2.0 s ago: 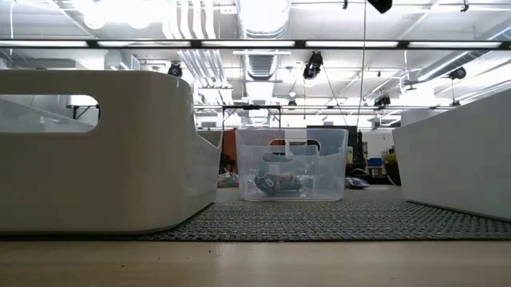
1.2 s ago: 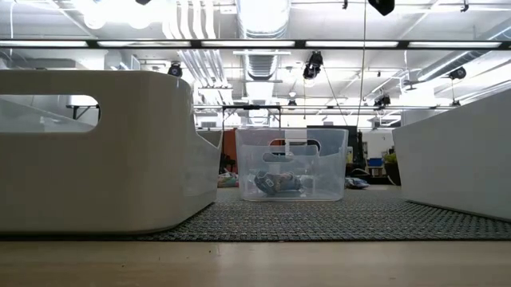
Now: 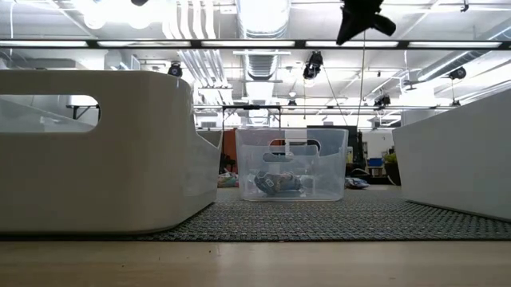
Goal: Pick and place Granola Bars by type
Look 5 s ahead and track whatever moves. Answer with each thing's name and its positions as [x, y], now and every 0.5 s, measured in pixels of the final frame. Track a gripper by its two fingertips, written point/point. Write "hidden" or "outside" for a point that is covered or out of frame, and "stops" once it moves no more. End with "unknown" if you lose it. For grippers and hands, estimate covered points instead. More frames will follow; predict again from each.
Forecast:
robot's left gripper: outside outside outside outside [185, 0]/[185, 0] [185, 1]/[185, 1] stops
robot's right gripper: [337, 45]/[337, 45] [332, 66]/[340, 70] [334, 82]/[352, 87] [331, 107]/[349, 109] [338, 130]/[353, 128] [343, 151]/[361, 148] [344, 170]/[364, 169] [343, 170]/[362, 170] [348, 176]/[367, 176] [347, 183]/[366, 184] [344, 183]/[362, 184]

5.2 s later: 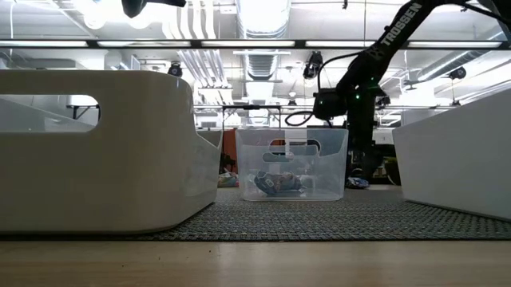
purple and silver granola bar: [354, 183] [358, 183] [359, 180] [360, 178] [359, 157] [351, 118] [335, 81] [313, 60] [296, 67] [285, 98] [282, 112]
robot's right gripper: [345, 186]/[362, 187] [347, 188]/[361, 189] [351, 188]/[359, 189] [351, 185]/[354, 186] [353, 166]/[357, 166] [344, 119]/[347, 121] [335, 84]/[338, 86] [303, 51]/[305, 56] [291, 69]/[293, 73] [270, 94]/[272, 97] [277, 115]/[279, 118]

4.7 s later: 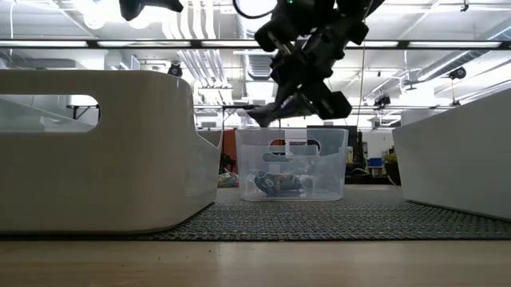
purple and silver granola bar: [281, 112] [282, 112] [285, 150] [283, 167] stops
robot's left gripper: [183, 10]/[183, 10] [184, 12]/[184, 12] [183, 21]/[183, 21] [183, 21]/[183, 21] [183, 21]/[183, 21] [186, 18]/[186, 18] [191, 9]/[192, 6] [202, 20]/[208, 9] [215, 49]/[223, 42] [224, 87]/[232, 81] [219, 130]/[229, 128]
robot's right gripper: [277, 113]/[279, 116] [277, 115]/[280, 118] [277, 114]/[288, 125] [274, 112]/[289, 126] [288, 91]/[289, 93] [308, 62]/[308, 62] [339, 47]/[339, 47] [345, 54]/[345, 54] [346, 53]/[346, 53] [350, 55]/[350, 55] [354, 57]/[354, 57]

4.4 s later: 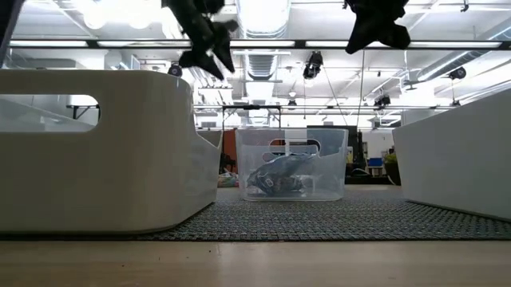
blue granola bar: [228, 178] [228, 178] [228, 178] [228, 178] [228, 178] [228, 178] [228, 178] [228, 178] [228, 175] [228, 172] [228, 162]
robot's left gripper: [223, 78]/[232, 72] [220, 122]/[230, 120] [217, 151]/[226, 151] [218, 163]/[226, 163] [221, 162]/[230, 162] [217, 168]/[227, 168] [215, 173]/[225, 173] [216, 181]/[226, 181] [214, 183]/[224, 184] [213, 182]/[216, 183] [215, 162]/[218, 162]

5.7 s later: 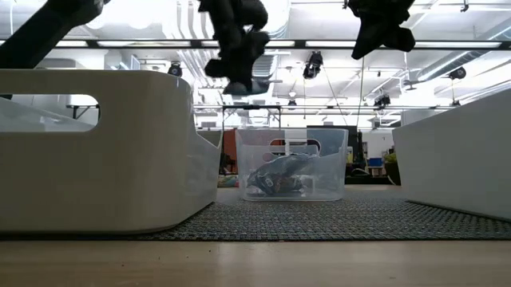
blue granola bar: [247, 87] [264, 71] [274, 81] [285, 94] [278, 123] [283, 123] [283, 123] [310, 156] [321, 172] stops
robot's left gripper: [244, 93]/[247, 91] [260, 78]/[264, 74] [271, 89]/[276, 85] [285, 103]/[291, 98] [277, 129]/[283, 125] [283, 131]/[290, 127] [283, 130]/[290, 126] [279, 133]/[295, 123] [278, 133]/[296, 121] [290, 85]/[290, 84] outside
robot's right gripper: [355, 59]/[355, 59] [355, 59]/[355, 59] [373, 56]/[373, 56] [410, 15]/[410, 15] [422, 8]/[422, 8] [420, 10]/[420, 10] [421, 20]/[421, 20] [421, 20]/[421, 21] [421, 20]/[421, 21] [412, 19]/[412, 19] [401, 21]/[401, 22]

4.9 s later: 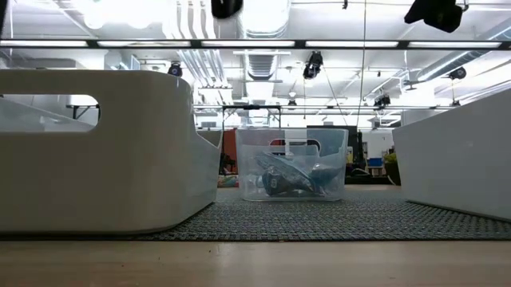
robot's left gripper: outside outside [208, 1]/[208, 1] [205, 6]/[205, 6] outside outside outside outside [196, 13]/[196, 13] stops
robot's right gripper: [406, 22]/[406, 22] [374, 19]/[374, 19] [348, 23]/[348, 23] [332, 52]/[339, 58] [322, 79]/[339, 87] [315, 74]/[331, 81] [315, 85]/[331, 89] [311, 107]/[327, 110] [311, 128]/[328, 129] [321, 151]/[339, 150] [320, 163]/[337, 162]

